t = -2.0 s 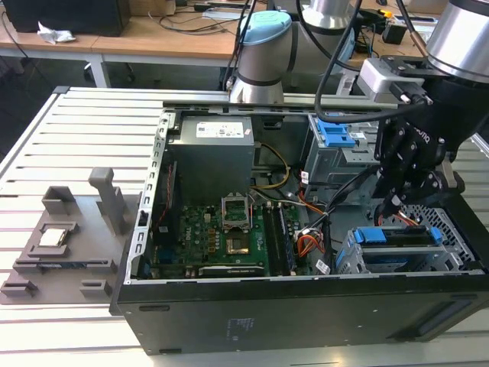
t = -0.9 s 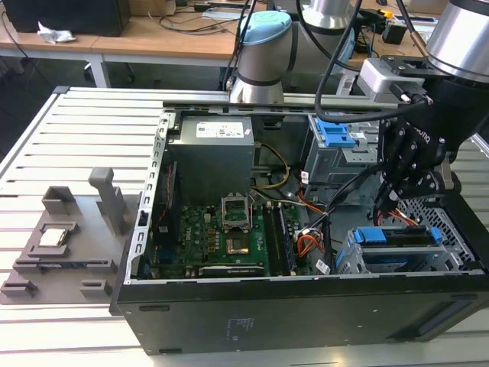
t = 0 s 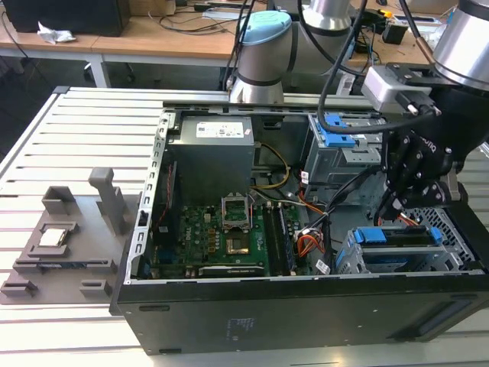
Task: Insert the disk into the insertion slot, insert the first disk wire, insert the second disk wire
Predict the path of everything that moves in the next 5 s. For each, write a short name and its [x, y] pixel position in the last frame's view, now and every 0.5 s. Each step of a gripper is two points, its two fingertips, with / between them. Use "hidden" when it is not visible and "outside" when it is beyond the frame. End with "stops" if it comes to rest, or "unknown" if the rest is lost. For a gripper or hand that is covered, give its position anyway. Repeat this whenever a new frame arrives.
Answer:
blue SATA cable with black connector: [381, 215] [384, 217] [387, 220] [389, 222] [391, 224] [392, 225] [392, 226] [392, 226] [394, 226] stops
gripper: [389, 207]/[391, 210] [391, 212]/[393, 216] [395, 217]/[396, 220] [399, 219]/[401, 222] [402, 219]/[404, 223] [403, 221]/[405, 225] [402, 224]/[404, 227] [402, 224]/[403, 228] [400, 221]/[405, 230] [407, 213]/[412, 221] [415, 209]/[415, 209]

